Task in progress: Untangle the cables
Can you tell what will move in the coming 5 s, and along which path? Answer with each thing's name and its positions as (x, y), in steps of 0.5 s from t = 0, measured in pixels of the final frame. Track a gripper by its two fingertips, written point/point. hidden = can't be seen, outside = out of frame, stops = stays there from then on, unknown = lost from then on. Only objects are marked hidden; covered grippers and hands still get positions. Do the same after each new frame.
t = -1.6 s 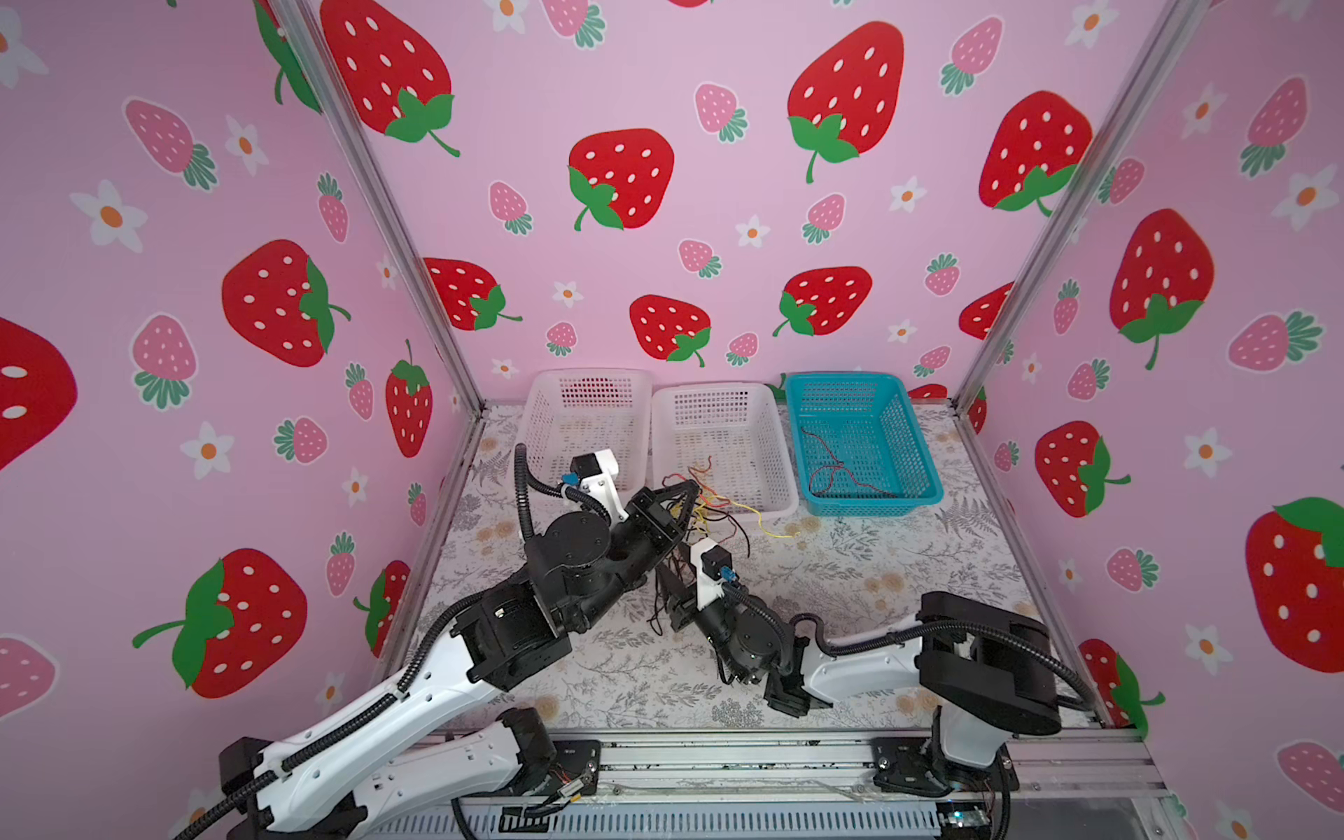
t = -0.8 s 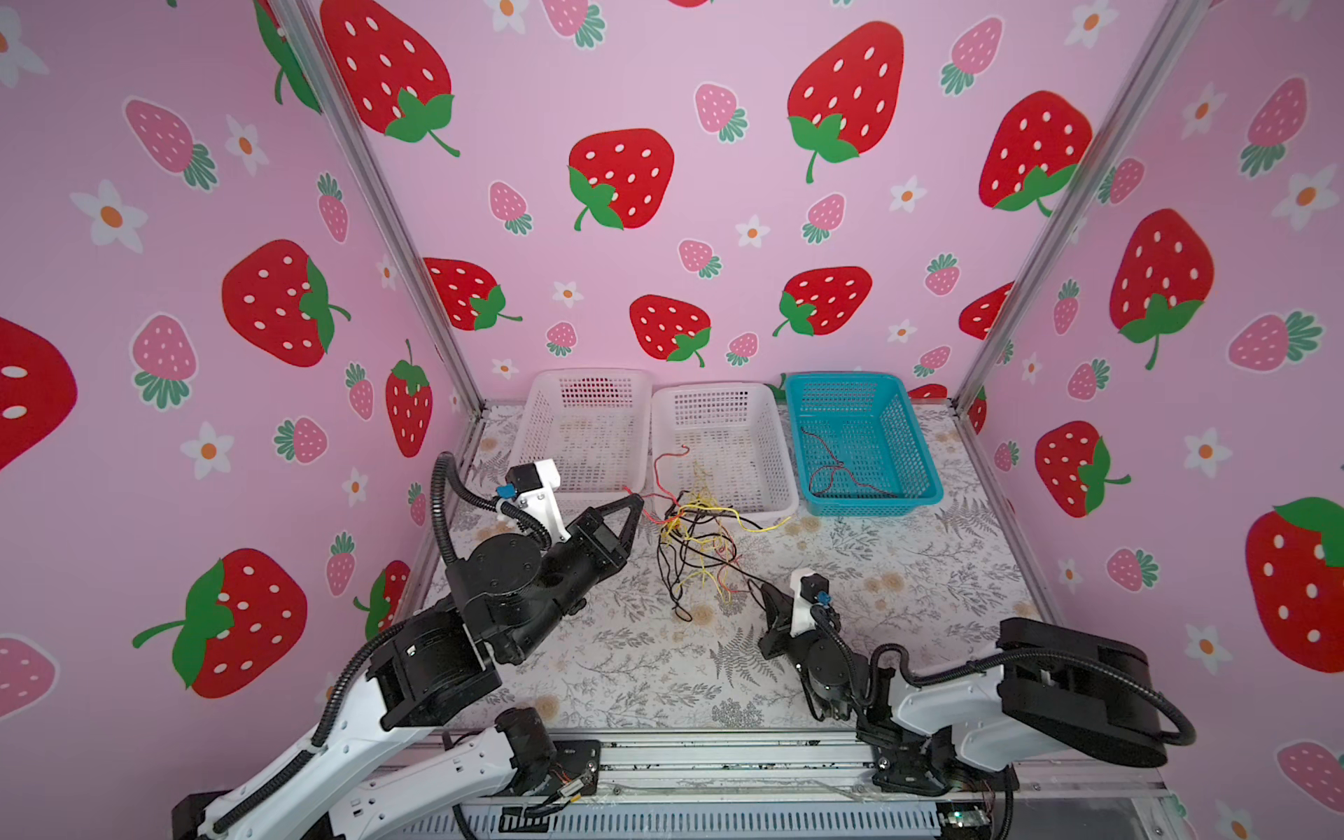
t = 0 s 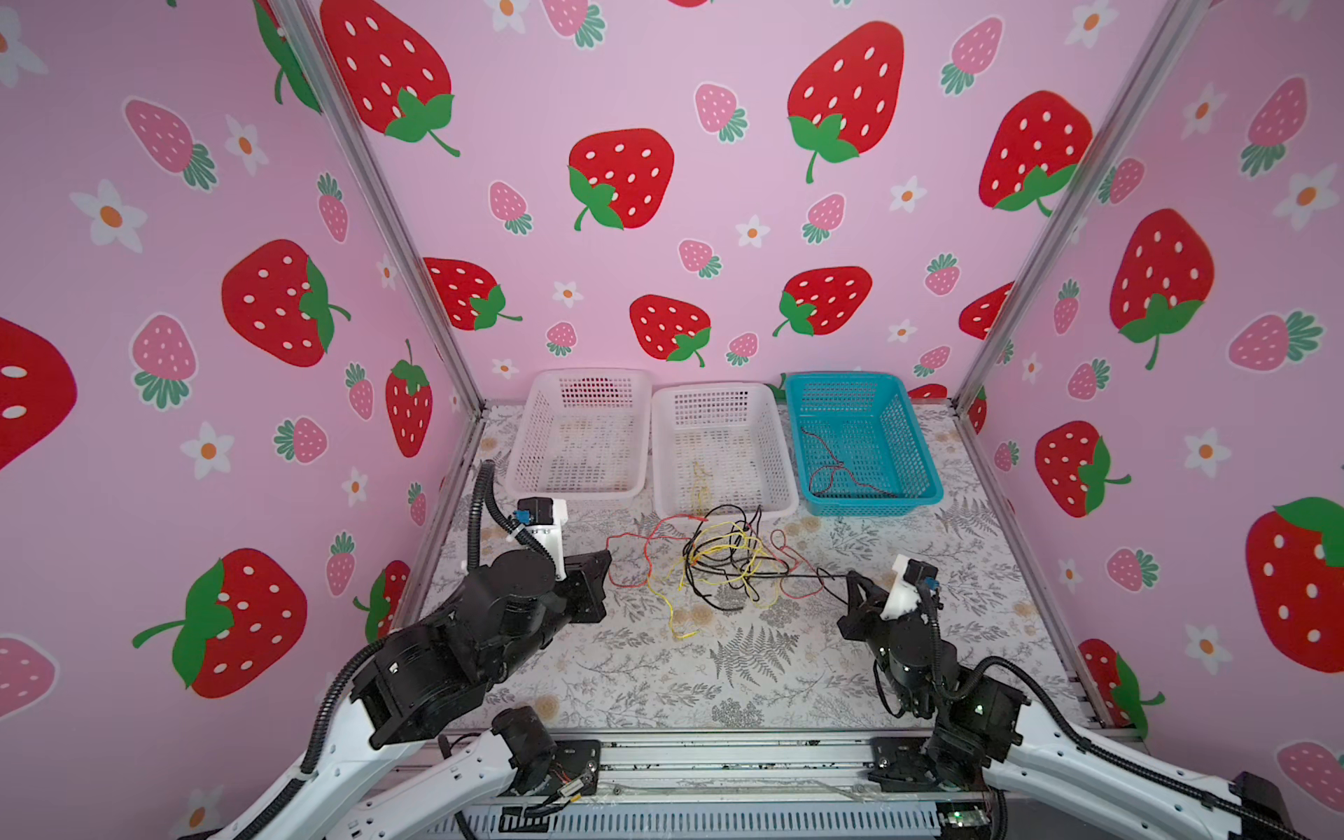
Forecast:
red cable: (655, 548) (662, 570) (670, 589) (681, 593) (677, 592) (637, 568) (598, 544) (628, 525) (675, 507) (746, 472) (807, 457)
red cable: (777, 571) (756, 609) (737, 638) (729, 635) (733, 635) (754, 628) (775, 621) (783, 622) stops
yellow cable: (722, 569) (704, 596) (689, 618) (691, 623) (694, 625) (721, 612) (748, 599) (757, 600) stops
yellow cable: (737, 556) (714, 587) (695, 612) (695, 615) (699, 614) (730, 609) (760, 604) (769, 609) (771, 617) stops
thin yellow cable: (746, 571) (725, 602) (707, 626) (703, 629) (707, 630) (736, 618) (765, 607) (773, 610) (777, 616) stops
black cable: (739, 550) (726, 576) (716, 596) (714, 592) (715, 591) (730, 587) (745, 583) (751, 583) stops
black cable: (733, 571) (736, 613) (738, 647) (734, 648) (740, 646) (755, 642) (770, 637) (778, 638) (785, 641) stops
robot's left gripper: (609, 555)/(609, 555) (656, 595)/(656, 595) (654, 600)/(655, 600) (664, 609)/(665, 609) (667, 612)/(667, 612) (629, 591)/(630, 592) (553, 554)/(553, 554) (514, 533)/(515, 533) (610, 509)/(610, 510) (719, 449)/(720, 449) (816, 372)/(816, 372)
robot's right gripper: (851, 574)/(851, 574) (799, 578)/(824, 572) (740, 600)/(762, 581) (710, 628)/(727, 599) (702, 597)/(707, 591) (724, 592)/(724, 592) (784, 594)/(785, 594) (805, 605)/(805, 605) (782, 585)/(805, 577) (834, 536)/(880, 529) (912, 545)/(965, 545)

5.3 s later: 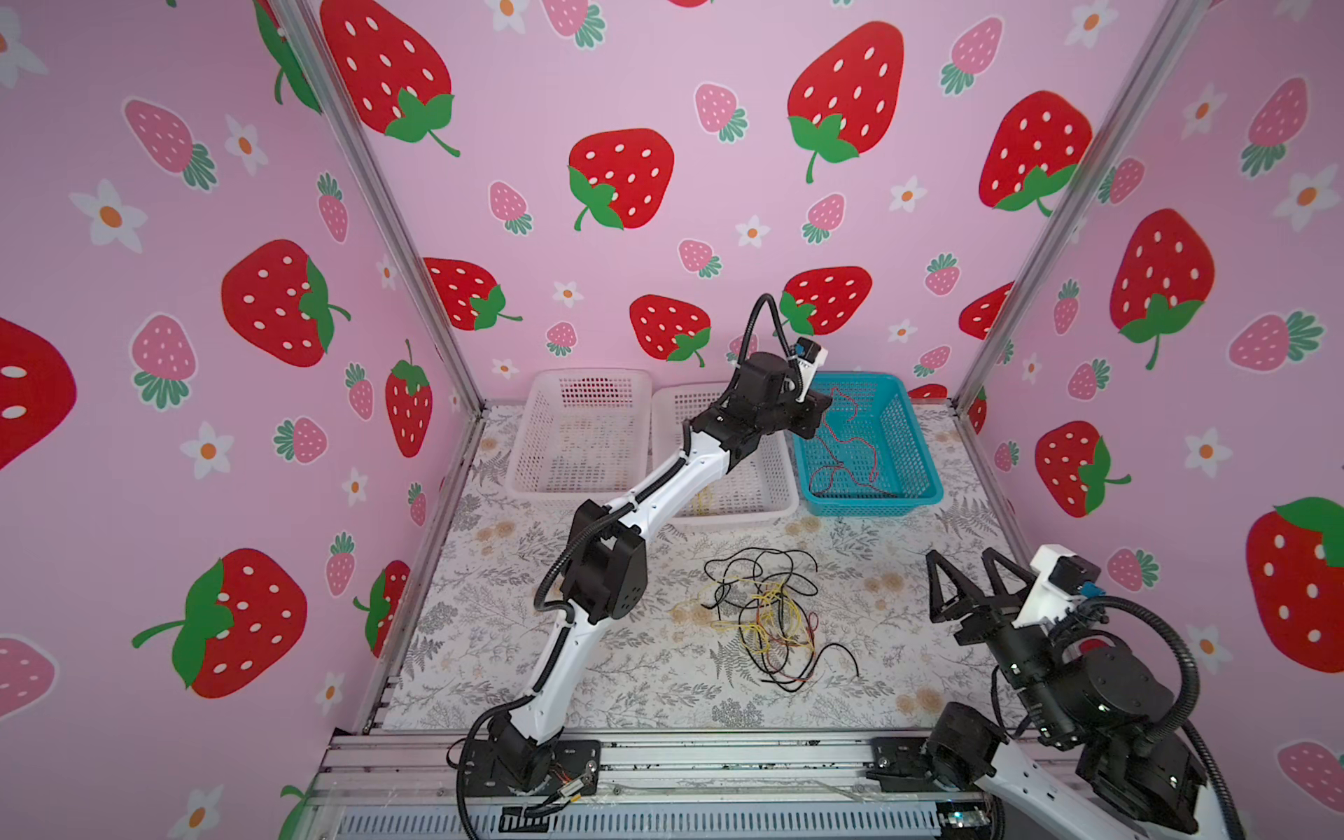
red cable: (844, 447) (844, 470) stops
yellow cable: (762, 607) (762, 607) (762, 607) (762, 607) (762, 607) (762, 607) (757, 588) (746, 546) (736, 503) (727, 467) (723, 451)
robot's left gripper: (832, 398)/(833, 399) (826, 429)/(836, 434) (816, 378)/(857, 402) (738, 411)/(788, 442) (633, 517)/(688, 534) (624, 580)/(673, 585) (672, 601)/(719, 608) (711, 589)/(757, 595) (662, 579)/(713, 588) (584, 549)/(644, 566) (575, 559)/(633, 574)
robot's right gripper: (931, 551)/(981, 551) (925, 554)/(975, 552) (895, 551)/(949, 547) (838, 552)/(889, 546) (781, 584)/(813, 575) (793, 619)/(809, 615) (792, 604)/(792, 604) (779, 572)/(780, 571) (780, 532)/(781, 532) (755, 482)/(756, 482) (754, 462)/(754, 462)

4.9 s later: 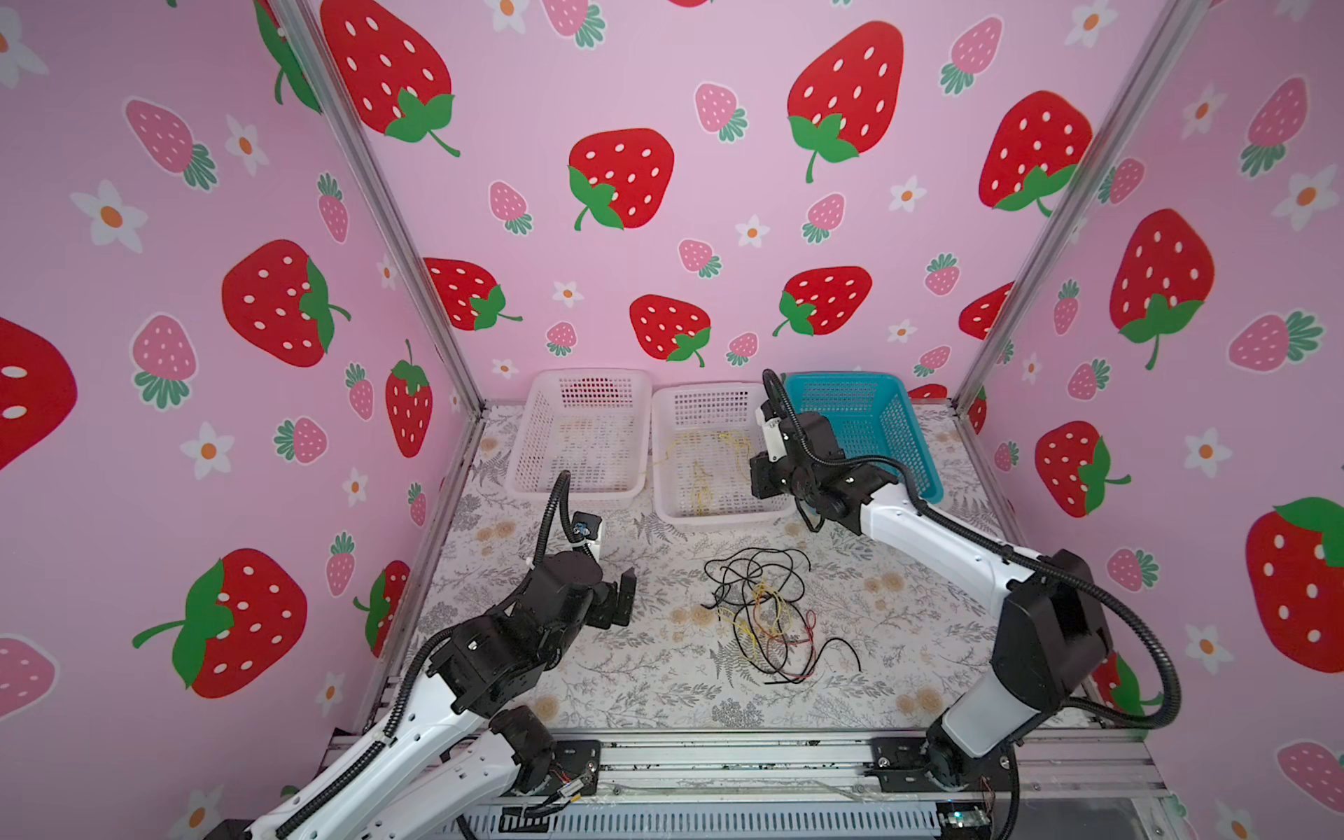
red cable: (790, 638) (790, 638) (790, 638) (790, 638) (790, 638) (791, 637) (779, 634) (731, 659) stops
yellow cable: (766, 619) (766, 619) (766, 619) (766, 619) (766, 618) (765, 614) (758, 590) (741, 592) stops
thin yellow cable: (775, 624) (775, 624) (775, 624) (775, 624) (774, 620) (771, 610) (760, 565) (748, 554) stops
black cable: (756, 586) (756, 586) (756, 586) (756, 586) (755, 585) (753, 584) (750, 580) (729, 584) stops
black cable: (790, 636) (790, 636) (790, 636) (790, 636) (789, 635) (788, 633) (771, 617) (748, 628) stops
robot's left gripper: (573, 558)/(631, 573) (579, 560)/(636, 576) (580, 560)/(636, 577) (584, 561)/(639, 577) (589, 563)/(644, 580) (590, 563)/(644, 580) (597, 566)/(650, 584) (645, 574)/(689, 589) (702, 605)/(733, 623) (704, 612)/(728, 627) (716, 614)/(724, 619)
robot's right gripper: (751, 462)/(751, 462) (764, 453)/(765, 453) (755, 466)/(765, 468) (778, 490)/(805, 491) (766, 610)/(786, 604) (773, 608)/(773, 608) (765, 572)/(765, 572) stops

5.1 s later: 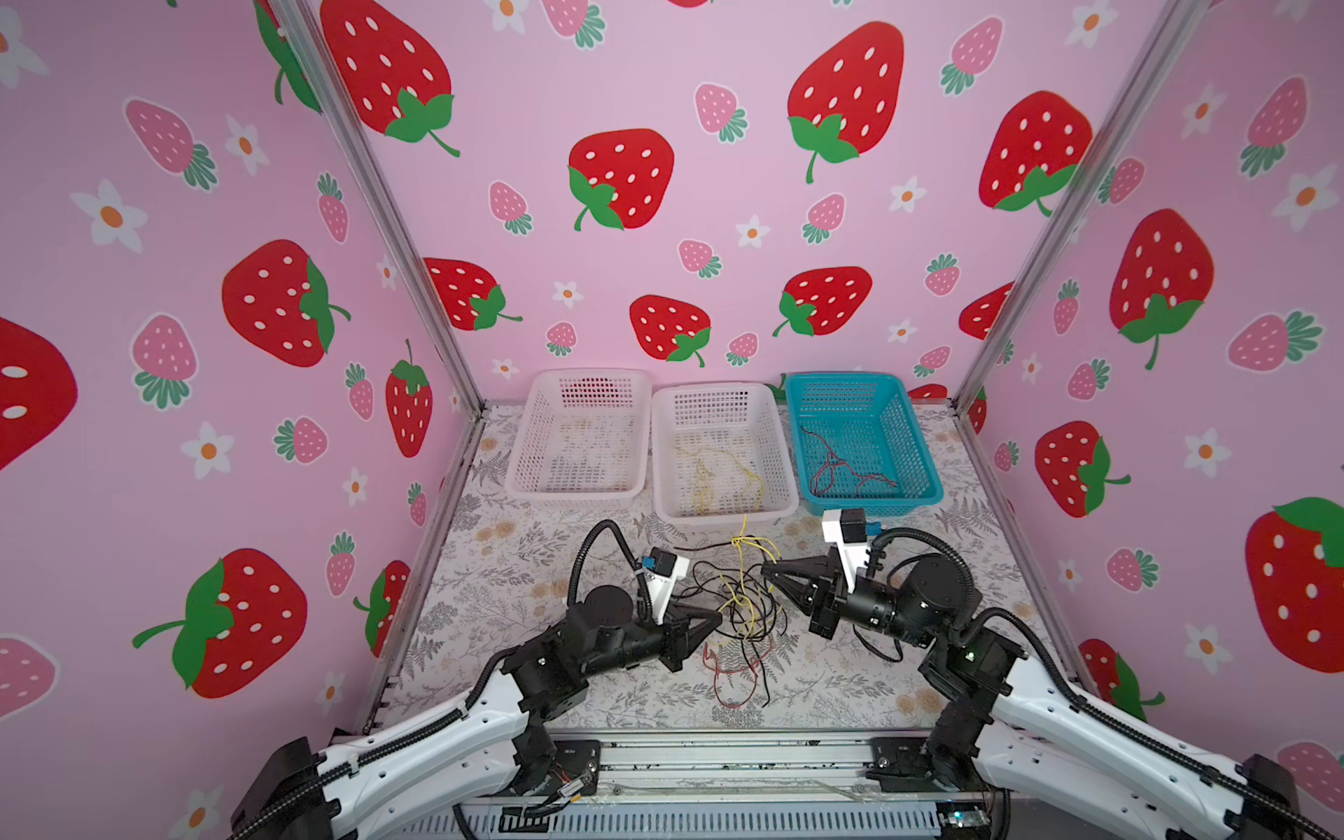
red cable: (731, 668) (726, 672) (718, 670) (709, 663) (702, 661) (692, 663) (696, 676) stops
yellow cable: (741, 594) (724, 588) (707, 580) (682, 565) (642, 540) (641, 523) (709, 503) (738, 482) (724, 479) (709, 476) (694, 469)
thin yellow cable: (752, 554) (762, 552) (772, 558) (784, 574) (798, 576) (794, 576) stops
black cable: (727, 586) (721, 595) (713, 595) (696, 583) (664, 587) (633, 619) (661, 609) (683, 598) (677, 598) (670, 598) (714, 606)
robot's left gripper: (719, 615)/(721, 617) (710, 616)/(710, 616) (681, 601)/(682, 601) (649, 592)/(649, 593) (575, 567)/(576, 568) (603, 556)/(604, 556) (679, 525)/(679, 526) (706, 505)/(707, 505) (703, 501)/(704, 502) (687, 501)/(687, 501) (643, 501)/(643, 501)
robot's right gripper: (764, 568)/(764, 567) (778, 552)/(779, 552) (799, 570)/(799, 570) (820, 588)/(820, 588) (844, 601)/(844, 601) (829, 582)/(836, 582) (789, 588)/(805, 567) (719, 642)/(729, 605) (673, 609)/(687, 580) (689, 591)/(689, 590) (765, 590)/(766, 590)

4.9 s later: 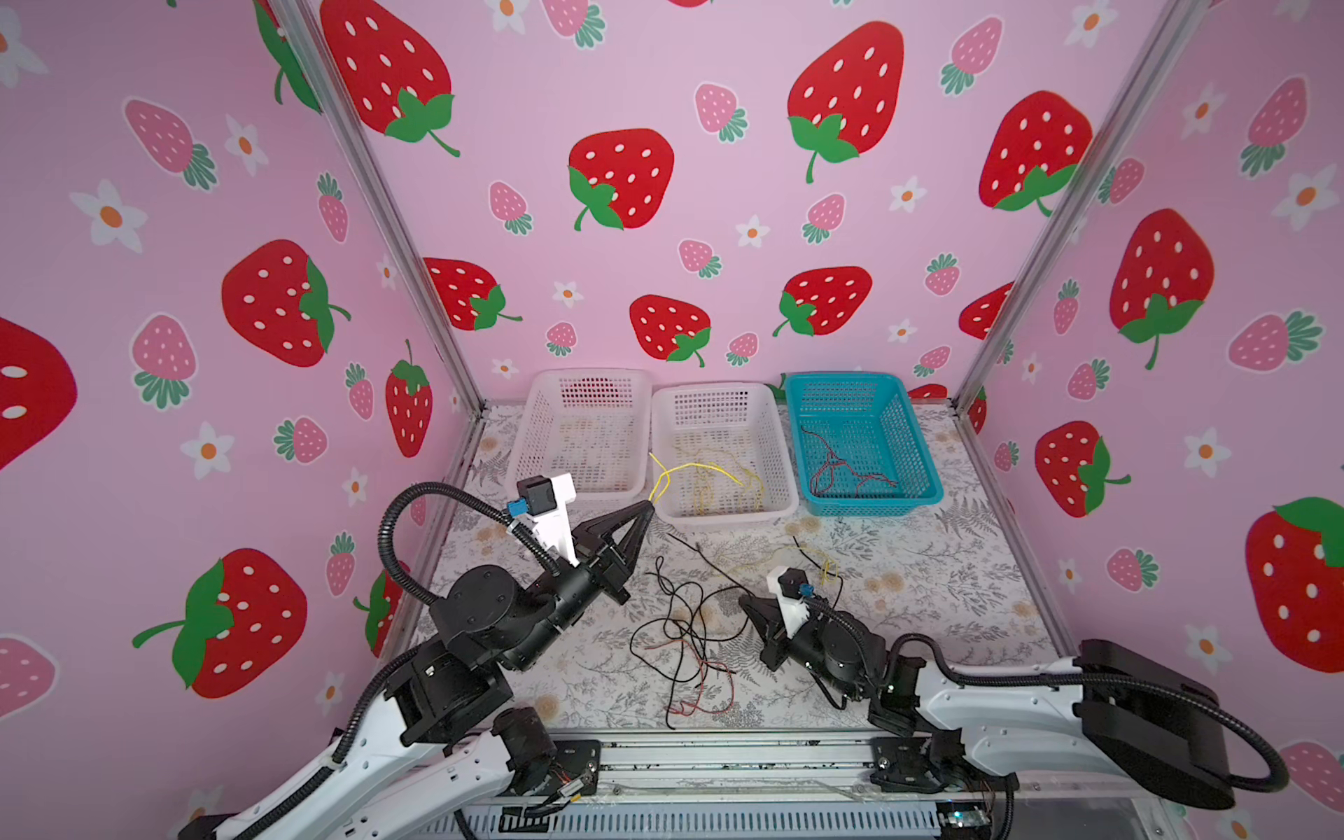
red cable: (697, 676) (701, 672) (701, 672) (707, 674) (721, 676) (730, 674) (733, 670) (733, 670) (733, 670) (734, 672) (718, 683)
yellow cable: (691, 475) (702, 455) (720, 458) (728, 470) (728, 480) stops
black cable: (697, 611) (756, 594) (780, 587) (801, 570) (817, 543) (811, 520) (791, 507) (776, 508) (767, 517) (772, 525) (750, 513)
robot's left gripper: (652, 504)/(652, 504) (670, 476)/(670, 476) (702, 445)/(702, 445) (722, 449)/(723, 449) (715, 457)/(735, 457) (705, 451)/(735, 451) (747, 538)/(766, 572) (759, 536)/(776, 581) (760, 527)/(774, 557) (763, 547)/(763, 548) (748, 449)/(749, 450)
robot's right gripper: (740, 599)/(741, 598) (807, 569)/(807, 569) (830, 560)/(831, 560) (846, 545)/(847, 545) (859, 517)/(860, 516) (839, 483)/(840, 482) (817, 478)/(818, 477) (801, 490)/(802, 489) (791, 502)/(791, 501) (800, 511)/(801, 510) (805, 570)/(826, 553)

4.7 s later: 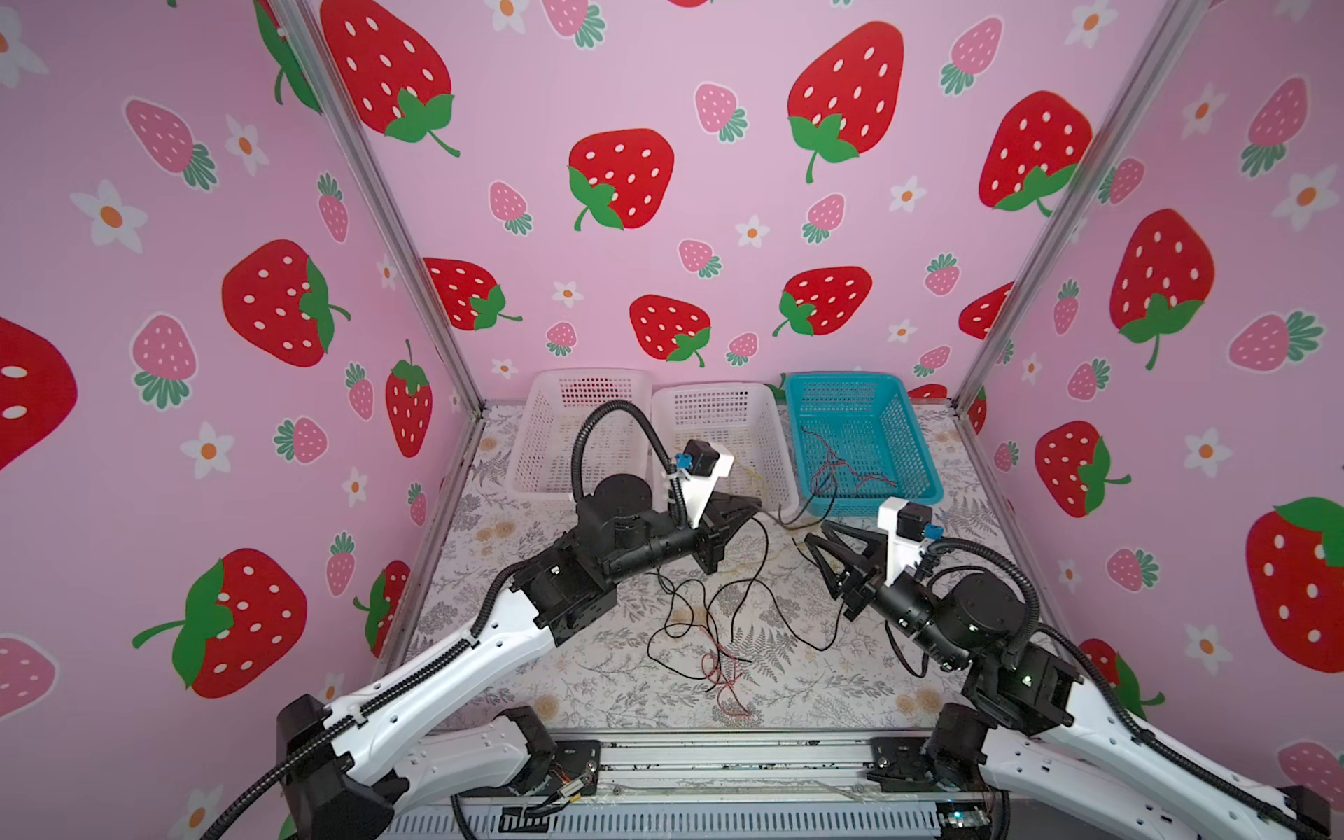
red cable: (725, 674) (712, 691) (699, 709) (689, 722) stops
black cable: (775, 531) (728, 497) (682, 462) (639, 431) (615, 420) (602, 419) (596, 407) (590, 389) (587, 381) (584, 407) (585, 434)
robot's left gripper: (758, 505)/(759, 506) (739, 442)/(740, 442) (635, 395)/(636, 395) (604, 391)/(605, 391) (578, 398)/(578, 397) (566, 405)/(567, 405) (562, 376)/(563, 376) (558, 351)/(559, 351) (549, 341)/(550, 340) (553, 379)/(554, 379) (556, 410)/(556, 409)
robot's right gripper: (807, 536)/(821, 525) (791, 597)/(812, 574) (802, 603)/(834, 573) (808, 603)/(843, 576) (806, 604)/(841, 577) (802, 606)/(838, 580) (800, 607)/(836, 580) (800, 607)/(837, 580) (801, 607)/(837, 579) (801, 607)/(838, 579) (809, 597)/(848, 578)

